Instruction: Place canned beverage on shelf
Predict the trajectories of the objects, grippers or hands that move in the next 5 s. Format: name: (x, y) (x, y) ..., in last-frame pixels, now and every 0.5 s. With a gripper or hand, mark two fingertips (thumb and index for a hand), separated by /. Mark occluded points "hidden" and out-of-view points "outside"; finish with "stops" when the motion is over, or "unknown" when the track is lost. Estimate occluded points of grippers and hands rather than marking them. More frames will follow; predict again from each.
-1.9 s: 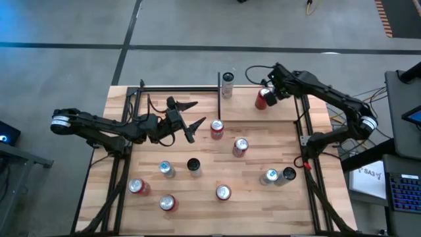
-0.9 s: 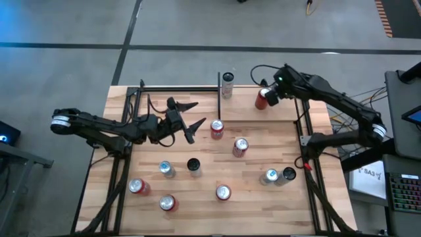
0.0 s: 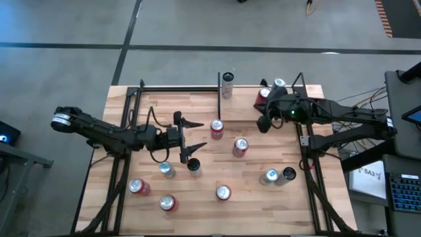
robot's left gripper: (204, 126)/(207, 143) (203, 136)/(205, 154) (206, 132)/(208, 150) (199, 144)/(199, 161) (194, 150)/(195, 166) (199, 160)/(199, 177) (216, 170)/(215, 187) (225, 178)/(225, 195) (224, 179)/(225, 198) (228, 182)/(228, 202) (227, 182)/(227, 202)
robot's right gripper: (254, 106)/(254, 106) (245, 122)/(245, 122) (242, 126)/(242, 126) (249, 140)/(249, 140) (257, 154)/(257, 154) (258, 160)/(258, 159) (258, 159)/(258, 159) (260, 164)/(260, 164) stops

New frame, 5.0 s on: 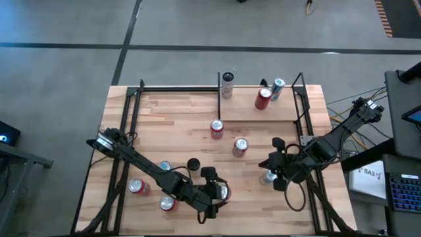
red soda can: (224, 193) (224, 193) (224, 193) (224, 193) (224, 193) (225, 194) (226, 188) (228, 176) (232, 149) (237, 122) (235, 112)
robot's left gripper: (227, 182)/(227, 202) (225, 182)/(226, 200) (226, 182)/(227, 201) (227, 183)/(228, 202) (227, 186)/(228, 200) (229, 186)/(229, 201) (231, 184)/(231, 200) (233, 166)/(232, 182) (241, 136)/(239, 152) (242, 114)/(241, 129) (239, 103)/(239, 117)
robot's right gripper: (259, 166)/(259, 166) (259, 166)/(259, 166) (259, 166)/(259, 166) (258, 166)/(258, 166) (257, 168)/(257, 168) (257, 168)/(257, 168) (257, 168)/(257, 168) (257, 168)/(257, 168) (258, 167)/(258, 167) (257, 157)/(257, 157) (252, 140)/(252, 140)

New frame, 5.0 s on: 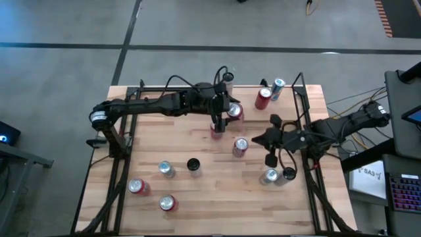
red soda can: (235, 112) (235, 111) (239, 109) (241, 110) (245, 108) stops
robot's left gripper: (239, 103)/(239, 117) (239, 101)/(238, 115) (242, 99)/(242, 113) (244, 101)/(244, 114) (248, 98)/(248, 112) stops
robot's right gripper: (252, 140)/(252, 140) (249, 134)/(249, 134) (249, 129)/(249, 129) (253, 130)/(253, 130) stops

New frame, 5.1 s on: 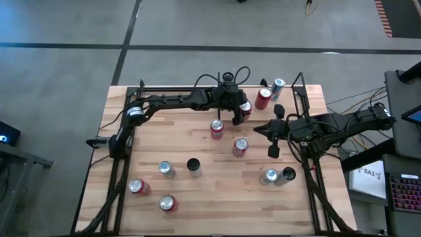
robot's right gripper: (254, 130)/(254, 130) (254, 130)/(254, 130) (254, 130)/(254, 130) (254, 130)/(254, 130) (254, 130)/(254, 130) (254, 130)/(254, 130) (254, 130)/(254, 130) (254, 130)/(254, 130) (254, 130)/(254, 130) (255, 124)/(255, 124) (255, 120)/(255, 120)

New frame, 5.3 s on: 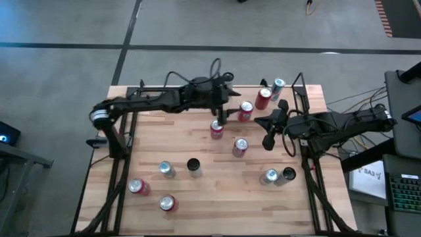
human hand: outside outside outside outside (49, 92)/(59, 94) (17, 53)/(24, 55) (5, 58)/(11, 62) outside outside outside outside
robot's left gripper: (240, 96)/(241, 109) (221, 103)/(222, 115) (203, 106)/(204, 117) (199, 107)/(199, 117) stops
robot's right gripper: (254, 119)/(254, 119) (252, 114)/(252, 114) (252, 116)/(252, 116) (254, 125)/(254, 125) (251, 117)/(251, 117) (251, 114)/(251, 114) (246, 111)/(246, 111) (246, 109)/(246, 109) (245, 104)/(245, 104) (245, 102)/(245, 102) (244, 99)/(244, 99)

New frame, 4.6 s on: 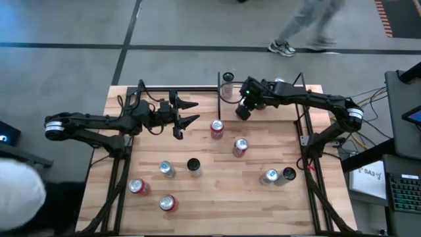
red soda can: (243, 109) (243, 107) (243, 107) (243, 107) (243, 107) (242, 106) (242, 105) (242, 103) (241, 102) (241, 98) (241, 95)
robot's right gripper: (245, 102)/(245, 102) (245, 98)/(245, 98) (245, 96)/(245, 96) (246, 111)/(246, 111) (245, 109)/(245, 109) (244, 103)/(244, 103) (247, 108)/(247, 108) (243, 108)/(243, 108) (244, 103)/(244, 103) (243, 99)/(243, 99) (243, 96)/(243, 96)

